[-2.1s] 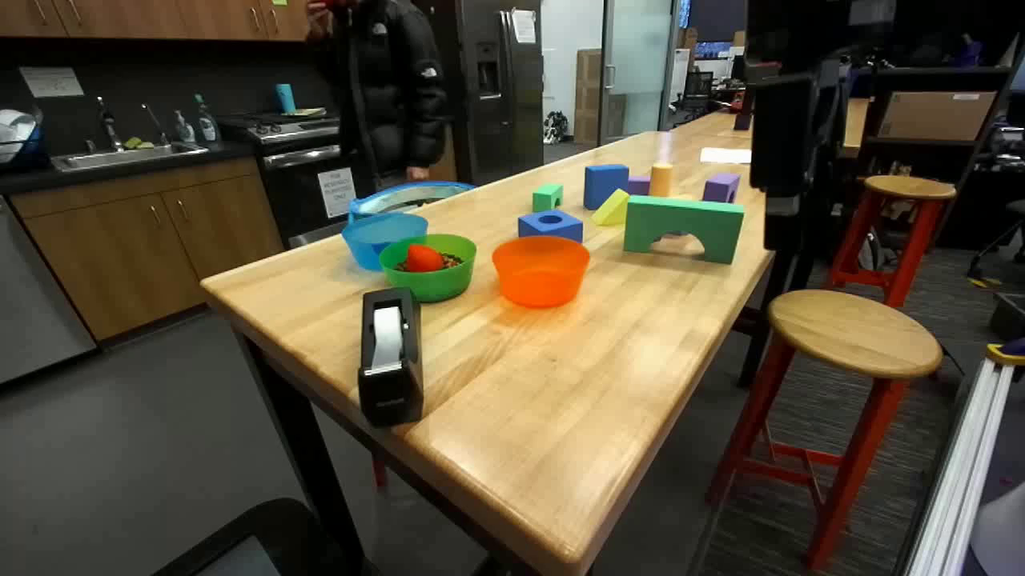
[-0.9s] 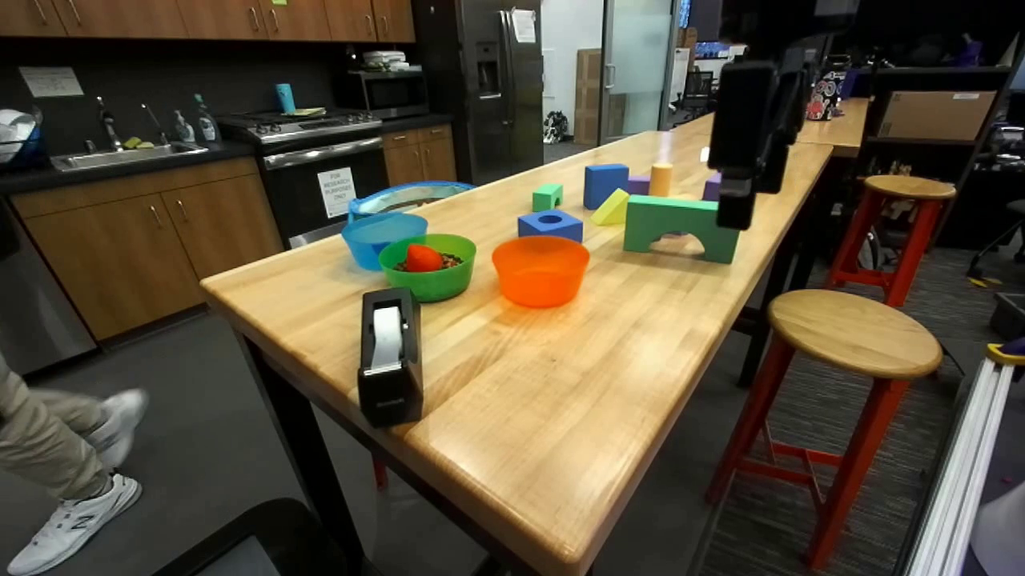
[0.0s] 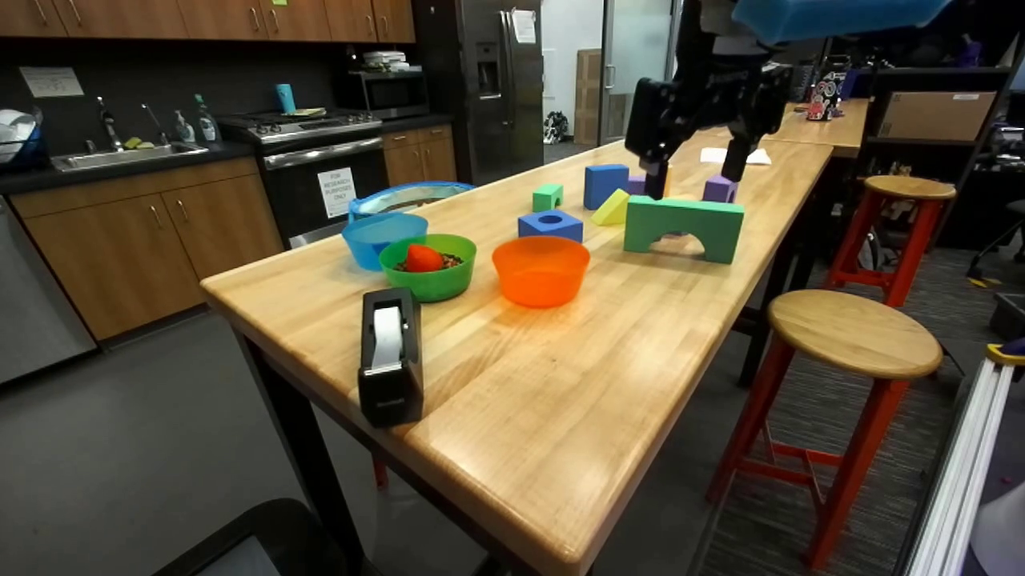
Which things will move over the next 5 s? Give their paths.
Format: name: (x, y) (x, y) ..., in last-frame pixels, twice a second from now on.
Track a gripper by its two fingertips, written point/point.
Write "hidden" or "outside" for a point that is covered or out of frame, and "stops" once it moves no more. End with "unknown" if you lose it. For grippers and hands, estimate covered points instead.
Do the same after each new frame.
gripper: (725, 182)/(654, 199) (725, 178)/(653, 193) (727, 177)/(665, 199) (716, 162)/(671, 184) (698, 175)/(656, 195) (705, 176)/(663, 194) (699, 172)/(659, 193) (678, 157)/(652, 180) (688, 142)/(668, 162) (711, 159)/(696, 177) (706, 169)/(694, 189)

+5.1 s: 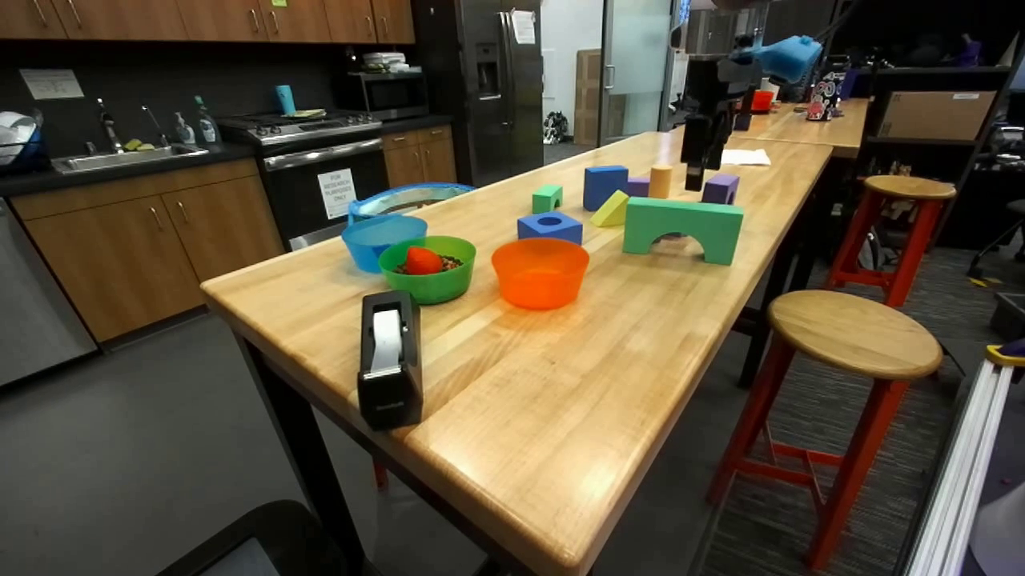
gripper: (711, 171)/(694, 190) (721, 172)/(680, 189) (719, 171)/(673, 187) (730, 174)/(673, 185) (757, 175)/(694, 177) (743, 182)/(687, 173) (734, 189)/(687, 177) (749, 188)/(701, 175) (740, 196)/(707, 188) (735, 197)/(713, 192) (747, 181)/(722, 177)

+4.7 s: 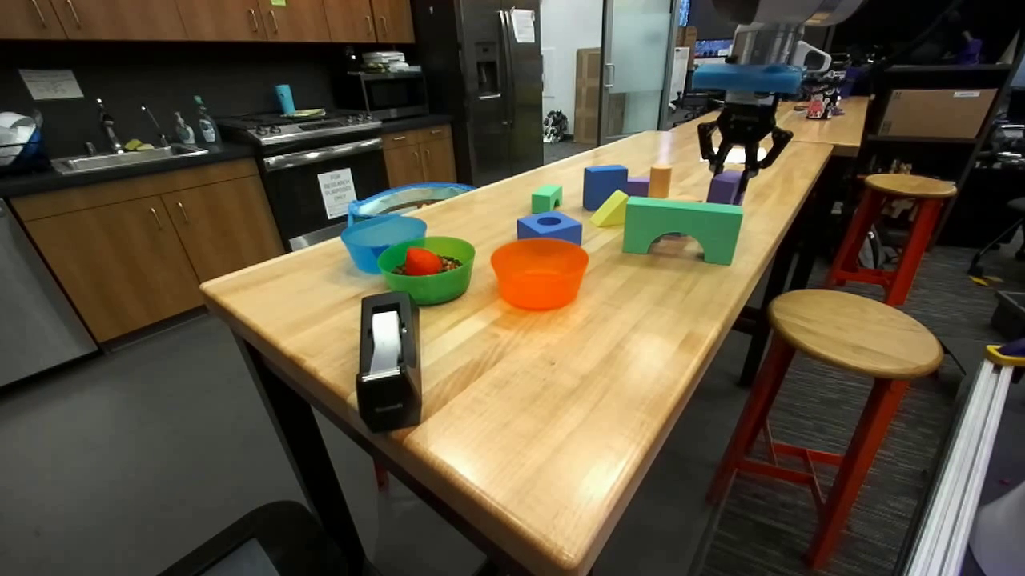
purple square block with hole: (721, 200) (733, 170) (741, 159) (749, 149) (745, 141) (737, 156) (728, 166) (718, 172) (710, 176) stops
gripper: (739, 194)/(716, 189) (749, 165)/(723, 162) (752, 142)/(726, 141) (767, 138)/(745, 144) (752, 125)/(738, 133) (736, 143)/(734, 152) (731, 153)/(738, 163) (717, 157)/(724, 168) (708, 163)/(714, 174) (703, 149)/(714, 171) (700, 130)/(706, 153)

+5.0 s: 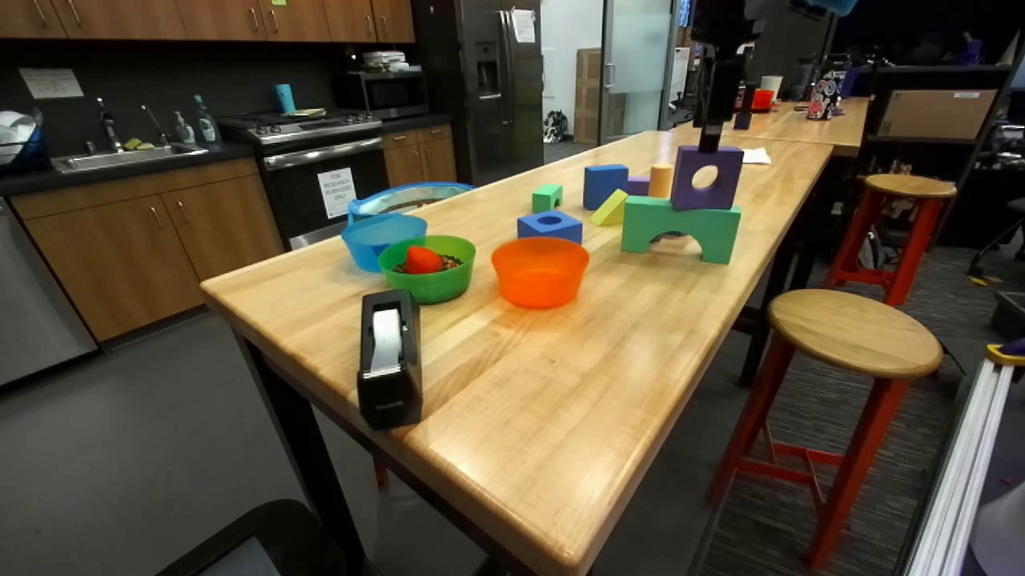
gripper: (700, 130)/(706, 153) (702, 114)/(694, 135) (708, 104)/(681, 119) (708, 105)/(675, 120) (731, 124)/(712, 131) (739, 84)/(723, 81) (687, 83)/(667, 78) (635, 111)/(610, 111) (602, 142)/(576, 147) (594, 158)/(566, 166) (583, 151)/(561, 163)

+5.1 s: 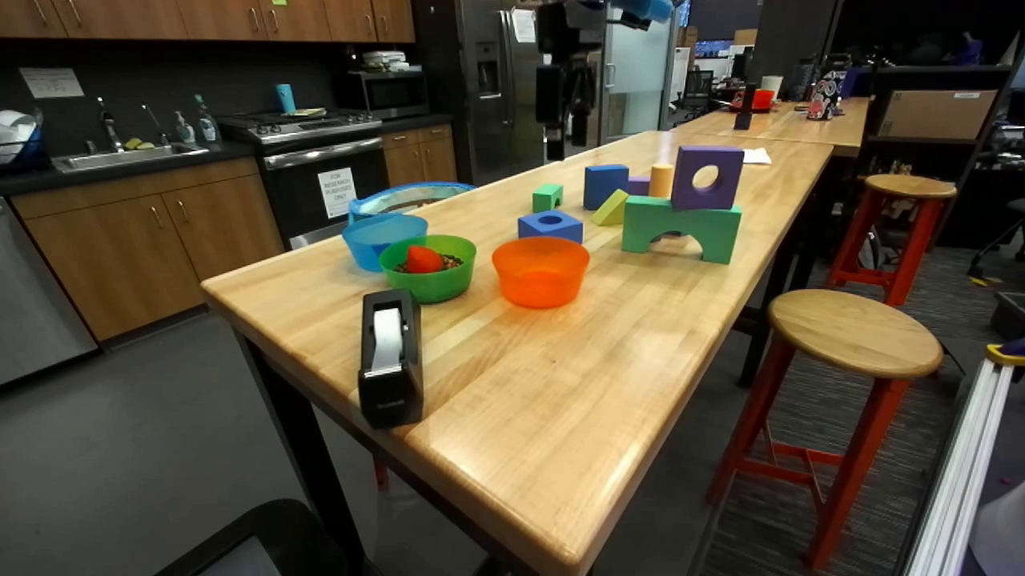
gripper: (578, 147)/(558, 161) (568, 127)/(549, 144) (592, 116)/(575, 133) (603, 106)/(586, 124) (613, 117)/(609, 134) (616, 133)/(633, 145) (623, 145)/(648, 156) (622, 148)/(647, 160) (617, 150)/(642, 163) (615, 164)/(645, 177) (615, 177)/(644, 189)

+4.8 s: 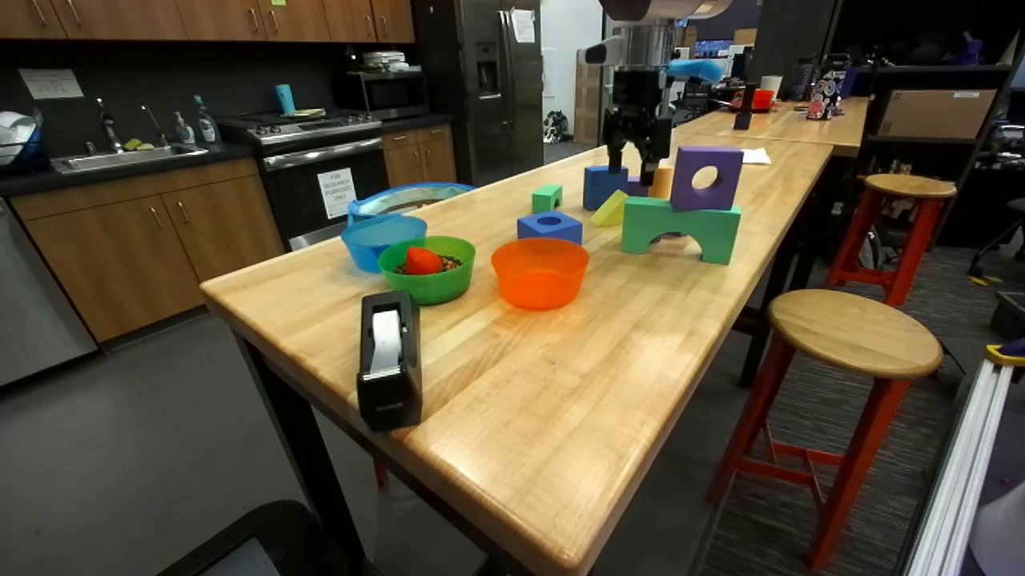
yellow triangular block: (617, 210) (617, 210) (617, 210) (617, 210) (616, 210) (614, 210) (613, 205) (610, 173) (605, 128) (629, 108) (666, 109)
gripper: (616, 175)/(645, 187) (614, 177)/(643, 188) (612, 183)/(640, 195) (609, 190)/(634, 204) (612, 191)/(636, 205) (615, 200)/(626, 208) (613, 198)/(623, 204) (606, 162)/(616, 169) (600, 114)/(608, 122) (622, 91)/(629, 97) (664, 96)/(671, 102)

